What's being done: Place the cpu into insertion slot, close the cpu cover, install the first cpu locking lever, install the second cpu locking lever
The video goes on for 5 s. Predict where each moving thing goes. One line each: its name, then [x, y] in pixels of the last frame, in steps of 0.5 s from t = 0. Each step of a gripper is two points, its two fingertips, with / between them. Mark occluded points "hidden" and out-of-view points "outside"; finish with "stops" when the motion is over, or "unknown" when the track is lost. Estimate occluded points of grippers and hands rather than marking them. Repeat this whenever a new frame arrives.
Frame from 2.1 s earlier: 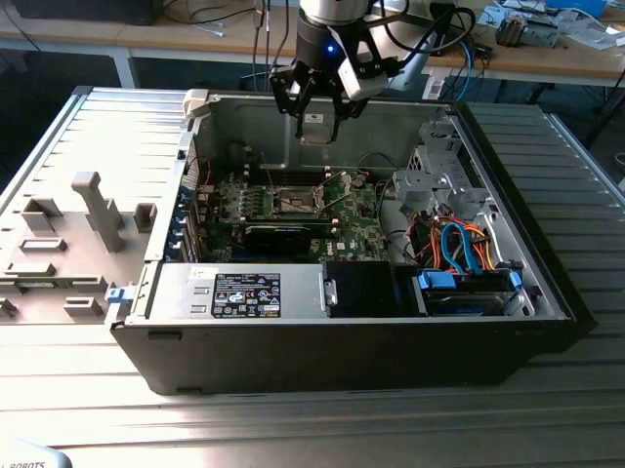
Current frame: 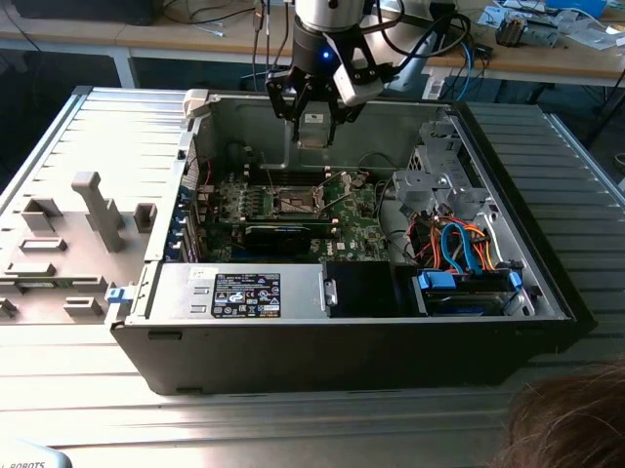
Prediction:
silver cpu chip: [312, 138] [312, 139] [311, 140] [311, 141] [310, 142] [309, 144] [307, 146] [306, 147] stops
gripper: [327, 142]/[297, 141] [326, 143]/[297, 141] [326, 143]/[296, 142] [326, 144]/[296, 142] [325, 145]/[296, 143] [325, 146]/[295, 145] [322, 149]/[293, 147] [320, 150]/[291, 149] stops

